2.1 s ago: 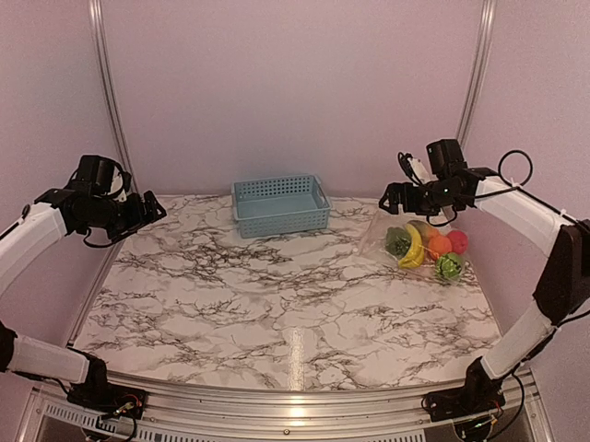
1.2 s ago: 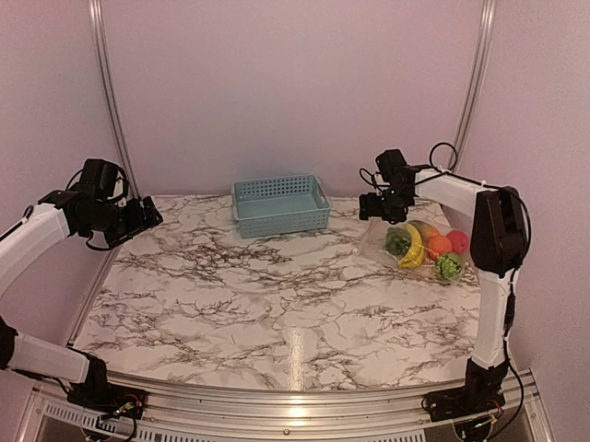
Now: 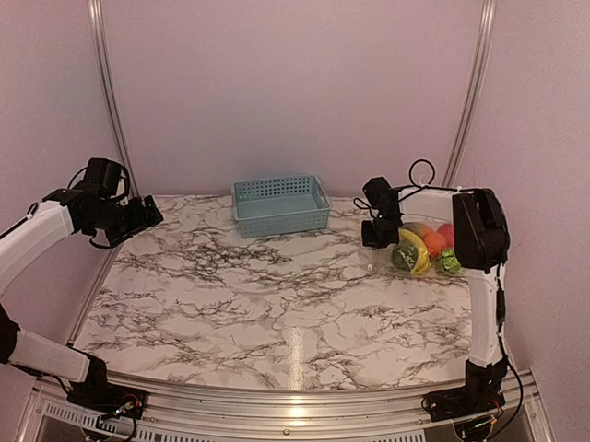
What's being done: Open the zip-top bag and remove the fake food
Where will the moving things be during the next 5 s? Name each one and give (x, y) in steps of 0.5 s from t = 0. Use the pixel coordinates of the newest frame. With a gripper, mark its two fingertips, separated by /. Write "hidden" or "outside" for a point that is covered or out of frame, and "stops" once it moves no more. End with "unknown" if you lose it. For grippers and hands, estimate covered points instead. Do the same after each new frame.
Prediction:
clear zip-top bag: (415, 248) (414, 252) (317, 251) (284, 276) (282, 239) (268, 264) (268, 267) (270, 268) (266, 274) (248, 274) (248, 272)
green bell pepper: (405, 256) (409, 262) (326, 271) (298, 297) (299, 256) (284, 282) (284, 285) (284, 286) (281, 288) (268, 285) (268, 281)
yellow banana bunch: (418, 251) (420, 259) (307, 259) (277, 304) (275, 254) (261, 289) (261, 292) (262, 293) (257, 297) (251, 299) (252, 296)
toy orange: (434, 244) (422, 249) (309, 282) (265, 324) (270, 268) (252, 303) (253, 308) (253, 307) (251, 313) stops
red apple: (448, 236) (423, 238) hidden (240, 318) (251, 260) (228, 297) (226, 303) (229, 299) (226, 310) stops
light green cabbage: (449, 261) (443, 271) (337, 304) (298, 344) (304, 279) (286, 317) (286, 318) (288, 319) (288, 319) (289, 316) (289, 311)
green and orange mango: (417, 232) (399, 245) (293, 240) (246, 281) (250, 237) (228, 268) (227, 273) (229, 270) (224, 280) (213, 292) (213, 292)
robot's left gripper: (131, 233)/(162, 218) (141, 225)/(166, 211) (142, 205)/(161, 199) (144, 181)/(164, 190) (205, 183)/(227, 220) (239, 190)/(252, 228) (237, 207)/(240, 216) (230, 202)/(238, 223) (235, 221)/(235, 221) (204, 230)/(204, 230) (203, 231)/(203, 231)
robot's right gripper: (373, 247)/(373, 247) (371, 238)/(371, 238) (300, 209)/(300, 209) (284, 223)/(284, 223) (278, 219)/(278, 219) (268, 225)/(268, 225) (268, 230)/(268, 230) (266, 233)/(266, 233) (264, 227)/(272, 208) (312, 202)/(331, 174) (300, 249)/(312, 224)

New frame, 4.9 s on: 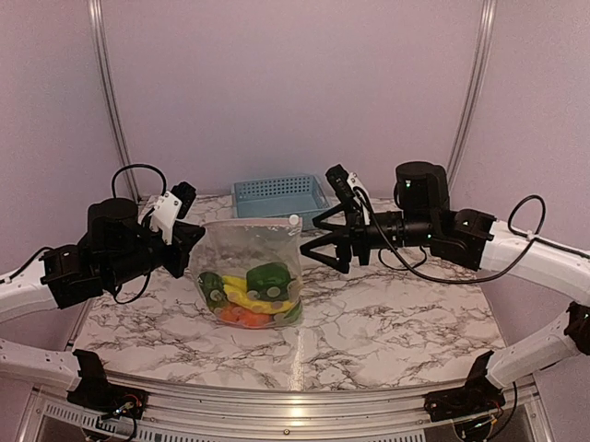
clear zip-top bag: (248, 272) (248, 272) (246, 271) (245, 271) (243, 271) (242, 273) (242, 274) (242, 276) (247, 270) (272, 259) (279, 256)
green bell pepper: (268, 281) (269, 280) (268, 278) (267, 277) (266, 277) (265, 277) (266, 279) (267, 283) (271, 277) (297, 266) (306, 263)
yellow banana bunch: (252, 296) (252, 296) (251, 294) (251, 294) (250, 294) (250, 294) (251, 296) (252, 300) (254, 294) (282, 284) (292, 282)
toy orange: (254, 316) (253, 315) (253, 313) (253, 313) (252, 313) (252, 313) (253, 315) (253, 318) (254, 314) (282, 303) (291, 300)
red apple: (229, 314) (229, 314) (229, 312) (229, 312) (228, 312) (228, 312) (229, 314) (230, 317) (230, 312) (252, 308) (260, 306)
light green cabbage: (289, 311) (288, 311) (287, 309) (286, 308) (286, 308) (286, 308) (286, 308) (287, 309) (288, 307) (310, 297) (317, 294)
green and orange mango: (213, 292) (213, 292) (213, 291) (212, 291) (211, 291) (211, 291) (211, 293) (211, 295) (215, 290) (244, 283) (255, 284)
robot's left gripper: (203, 230)/(203, 230) (203, 231)/(203, 231) (201, 229)/(202, 230) (200, 229)/(200, 229) (222, 193)/(236, 207) (277, 209)/(284, 225) (289, 215)/(295, 229) (290, 220)/(292, 224) (268, 216)/(269, 219) (222, 216)/(224, 219) (212, 221)/(213, 224)
robot's right gripper: (302, 249)/(314, 224) (286, 247)/(292, 234) (285, 234)/(285, 233) (285, 238)/(287, 234) (284, 234)/(284, 234) (283, 232)/(283, 232) (284, 235)/(284, 235) (285, 237)/(285, 237) (295, 224)/(295, 224) (326, 209)/(326, 209) (340, 210)/(340, 210)

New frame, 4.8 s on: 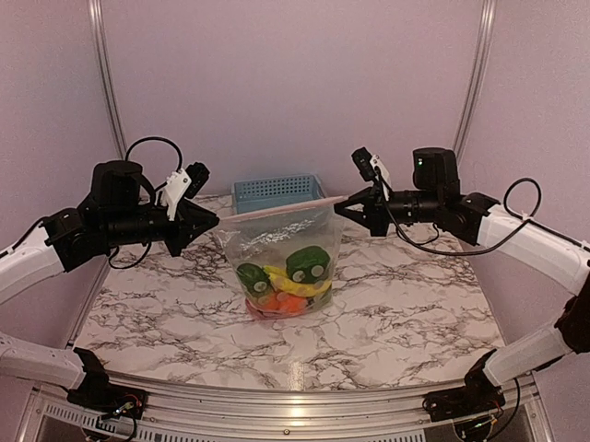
clear zip-top bag: (281, 258) (274, 252) (275, 249) (300, 263) (307, 269) (308, 272) (307, 272) (340, 245) (374, 228) (350, 262) (336, 268)
green bell pepper: (308, 264) (302, 259) (300, 254) (316, 275) (320, 284) (321, 287) (319, 289) (351, 271) (384, 257) (363, 285) (340, 288)
yellow banana bunch: (293, 283) (290, 279) (288, 274) (291, 283) (293, 287) (293, 289) (291, 291) (325, 272) (363, 254) (356, 277) (340, 278)
toy orange: (291, 301) (291, 299) (290, 295) (287, 301) (287, 304) (287, 305) (287, 306) (320, 286) (362, 267) (362, 272) (354, 274)
red apple: (260, 307) (259, 305) (259, 304) (259, 299) (259, 299) (259, 300) (259, 300) (302, 278) hidden (367, 255) (358, 257)
light green cabbage: (317, 296) (315, 292) (313, 288) hidden hidden hidden hidden (369, 285) (395, 278) (394, 290) (378, 293)
green and orange mango: (256, 284) (253, 284) (254, 281) (262, 283) (264, 286) (264, 289) (262, 289) (303, 254) (349, 229) (333, 257) (323, 259)
robot's left gripper: (214, 218)/(215, 220) (199, 219)/(201, 221) (206, 216)/(208, 218) (256, 225)/(257, 228) (258, 228)/(259, 231) (258, 233)/(259, 236) (252, 232)/(254, 236) (220, 184)/(253, 217) (190, 195)/(230, 197) (190, 238)/(225, 230) (226, 257)/(251, 241)
robot's right gripper: (338, 208)/(338, 208) (355, 202)/(355, 202) (358, 197)/(365, 189) (337, 169)/(345, 152) (316, 226)/(321, 207) (313, 243)/(317, 231) (311, 246)/(311, 246) (348, 198)/(348, 198) (405, 156)/(405, 156) (336, 217)/(336, 217) (284, 234)/(284, 234)

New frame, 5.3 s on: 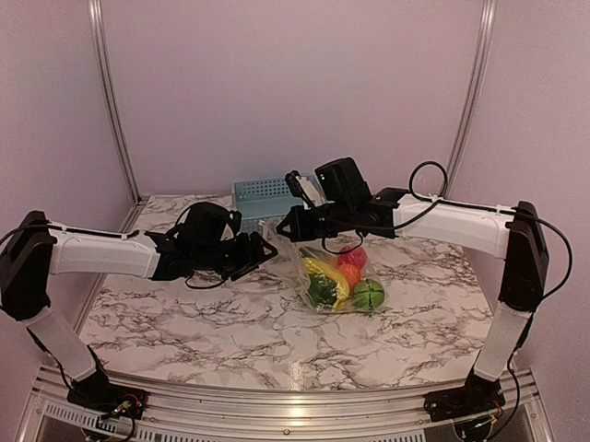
clear zip-top bag: (325, 272) (319, 275) (305, 286) (306, 286) (310, 287) (317, 287) (321, 290) (322, 293) (323, 295) stops
green bell pepper: (324, 289) (309, 294) (300, 300) (300, 300) (300, 300) (302, 302) (306, 307) (305, 313) (279, 302) (256, 254) (252, 186)
yellow banana bunch: (330, 279) (316, 283) (312, 291) (312, 291) (312, 291) (314, 293) (318, 296) (319, 299) (320, 300) (328, 300) (329, 300)
toy orange: (348, 275) (340, 277) (335, 278) (335, 278) (335, 278) (335, 279) (335, 281) (335, 283) (341, 285) (351, 285) (354, 285)
red apple: (352, 258) (346, 259) (342, 259) (342, 259) (342, 259) (343, 260) (345, 263) (348, 267) (354, 268) (363, 268) (366, 269)
light green cabbage: (368, 295) (360, 296) (357, 296) (357, 296) (357, 296) (357, 297) (355, 301) (352, 306) (359, 307) (370, 307) (372, 307)
green and orange mango: (316, 261) (313, 264) (305, 267) (305, 267) (305, 267) (307, 268) (311, 270) (314, 272) (318, 274) (326, 274) (328, 274)
robot's left gripper: (258, 265)/(276, 252) (245, 290)/(251, 286) (231, 286)/(246, 278) (235, 279)/(242, 275) (260, 292)/(265, 288) (275, 297)/(285, 288) (282, 305)/(297, 291) (295, 309)/(312, 297) (272, 298)/(284, 289) (226, 245)/(237, 234) (238, 171)/(251, 163)
robot's right gripper: (278, 231)/(278, 231) (277, 233)/(277, 233) (308, 203)/(323, 205) (367, 248)/(381, 254) (358, 263)/(372, 270) (355, 277)/(362, 282) (357, 281)/(357, 281) (351, 289)/(351, 289) (365, 288)/(365, 288) (379, 287)/(379, 287) (378, 289)/(378, 289)

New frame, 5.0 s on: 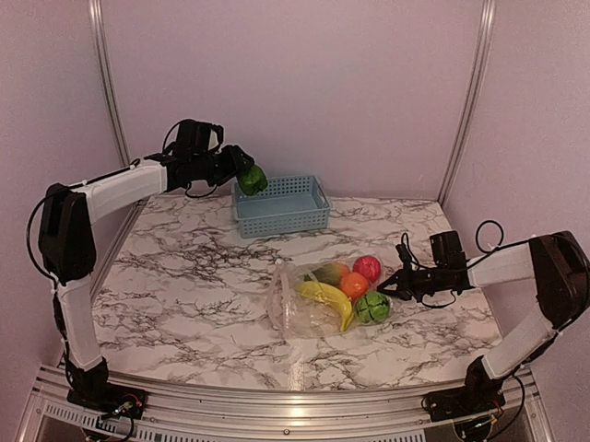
clear zip-top bag: (327, 297) (326, 297) (326, 297) (323, 298) (321, 298) (318, 298) (325, 300) (328, 298) (324, 297) (317, 297) (314, 293)
green bell pepper: (252, 180) (251, 192) (252, 206) (256, 214) stops
yellow banana bunch: (329, 300) (328, 300) (327, 300) (325, 300) (322, 301) (318, 302) (319, 308) (317, 309) (301, 310) (275, 306) (257, 289)
toy orange: (354, 285) (354, 285) (352, 285) (351, 288) (349, 291) (345, 294) (340, 292) (337, 288) (335, 290) (333, 292) (331, 293)
red apple: (366, 269) (365, 268) (364, 268) (365, 270) (366, 275) (364, 278) (360, 278) (358, 276) (356, 277) stops
light green cabbage: (372, 308) (372, 306) (371, 306) (368, 309) (365, 314) (358, 317) (355, 315) stops
green and orange mango: (328, 274) (328, 274) (328, 275) (327, 276) (327, 277) (325, 279) (325, 277) (325, 274) (321, 275) (314, 278) (309, 279)
robot's left gripper: (238, 171)/(252, 163) (240, 179)/(255, 175) (234, 193)/(257, 188) (228, 191)/(253, 185) (212, 262)/(228, 255) (260, 297)/(271, 293) (297, 300)/(314, 294) (299, 294)/(325, 285) (294, 295)/(309, 291) (275, 294)/(284, 290) (256, 287)/(263, 282)
robot's right gripper: (378, 289)/(378, 289) (377, 284)/(377, 284) (376, 285)/(376, 285) (370, 288)/(370, 288) (370, 296)/(370, 296) (362, 301)/(362, 301) (357, 299)/(357, 299) (352, 297)/(352, 297) (352, 297)/(352, 297) (358, 298)/(358, 298) (363, 299)/(363, 299)

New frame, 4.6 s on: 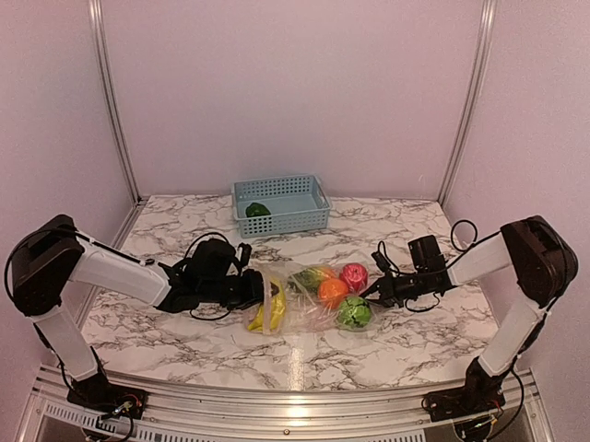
yellow banana bunch: (269, 306) (252, 282) (242, 246) (277, 167) (280, 174) (292, 192) (298, 201) stops
red apple: (353, 277) (351, 277) (350, 276) (352, 277) (354, 278) (354, 278) (351, 280) (350, 281) (350, 280) (350, 271) (349, 265)
light green cabbage: (354, 312) (354, 311) (354, 310) (356, 310) (358, 312) (358, 312) (351, 315) (348, 315) (349, 314) (357, 306) (361, 298)
robot's left gripper: (268, 294)/(277, 290) (250, 273)/(256, 267) (239, 237)/(245, 231) (271, 158)/(278, 152) (275, 167)/(282, 162) (269, 186)/(281, 173) (248, 181)/(264, 167) (223, 267)/(233, 262) (241, 291)/(248, 289) (266, 283)/(279, 286) (282, 282)/(297, 295)
robot's right gripper: (360, 299)/(360, 299) (363, 298)/(363, 298) (366, 300)/(366, 300) (367, 301)/(367, 301) (369, 303)/(369, 303) (369, 302)/(369, 302) (360, 303)/(360, 303) (358, 303)/(358, 303) (358, 306)/(358, 306) (358, 283)/(370, 289) (353, 268)/(365, 275)

